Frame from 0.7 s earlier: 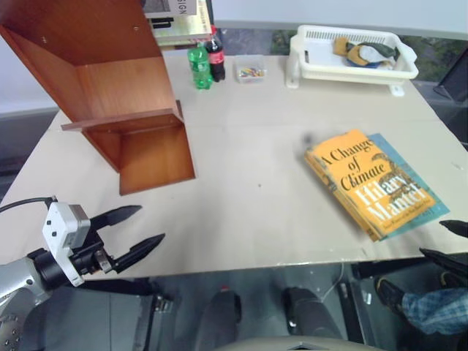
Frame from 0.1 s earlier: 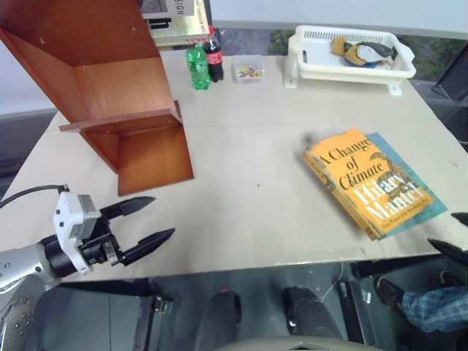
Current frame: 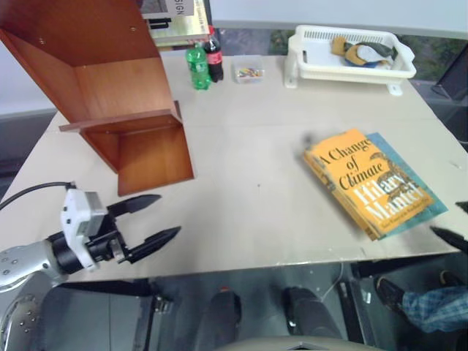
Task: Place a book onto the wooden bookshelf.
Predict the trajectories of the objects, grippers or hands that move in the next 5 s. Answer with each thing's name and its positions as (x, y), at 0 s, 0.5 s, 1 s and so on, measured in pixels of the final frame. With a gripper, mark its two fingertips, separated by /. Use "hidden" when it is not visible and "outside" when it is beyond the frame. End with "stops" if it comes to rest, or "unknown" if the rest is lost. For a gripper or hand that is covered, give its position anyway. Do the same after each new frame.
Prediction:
orange hardcover book: (366, 181) (366, 181) (348, 180) (340, 181) stops
teal book: (381, 183) (381, 183) (367, 184) (361, 186) stops
left gripper: (162, 196)/(181, 227) (214, 193)/(231, 228) (234, 194)/(252, 227) (249, 192)/(266, 208) (283, 188)/(288, 192) (309, 181)/(304, 187) (321, 167)/(313, 181) (321, 167)/(313, 180) (321, 167)/(313, 180) (321, 168)/(313, 180) (321, 174)/(314, 182)
right gripper: (455, 203)/(429, 227) (430, 181)/(410, 202) (403, 173)/(398, 189) (416, 169)/(404, 185) (412, 179)/(393, 203) (396, 188)/(378, 218) (393, 189)/(375, 220) (392, 194)/(374, 225) (390, 199)/(372, 230) stops

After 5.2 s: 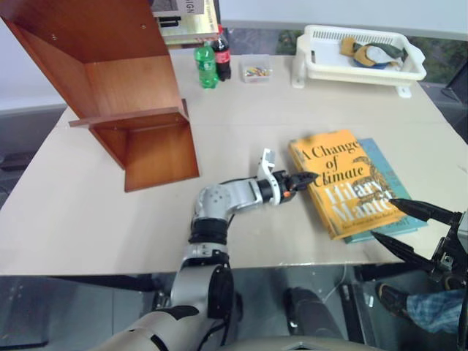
orange hardcover book: (344, 181) (330, 165) (294, 98) (268, 61) (218, 24) (124, 69) (98, 93) (90, 106) (103, 107) (117, 106) (120, 106)
teal book: (363, 187) (363, 187) (363, 187) (365, 187) (365, 187) (362, 184) (354, 182) (347, 181) (351, 182) (356, 184) (357, 184)
left gripper: (319, 175)/(314, 181) (306, 162)/(301, 168) (272, 111)/(267, 104) (256, 72)/(250, 58) (213, 19)/(206, 10) (136, 62)/(136, 47) (111, 95)/(110, 75) (101, 115)/(98, 94) (102, 116)/(95, 90) (173, 129)/(137, 83) (180, 164)/(141, 123)
right gripper: (388, 200)/(371, 232) (383, 195)/(366, 228) (366, 181)/(352, 212) (337, 161)/(326, 191) (311, 142)/(303, 171) (300, 132)/(294, 161) (301, 109)/(294, 138) (302, 86)/(294, 117) (302, 86)/(294, 117) (308, 93)/(300, 123) (339, 124)/(330, 153)

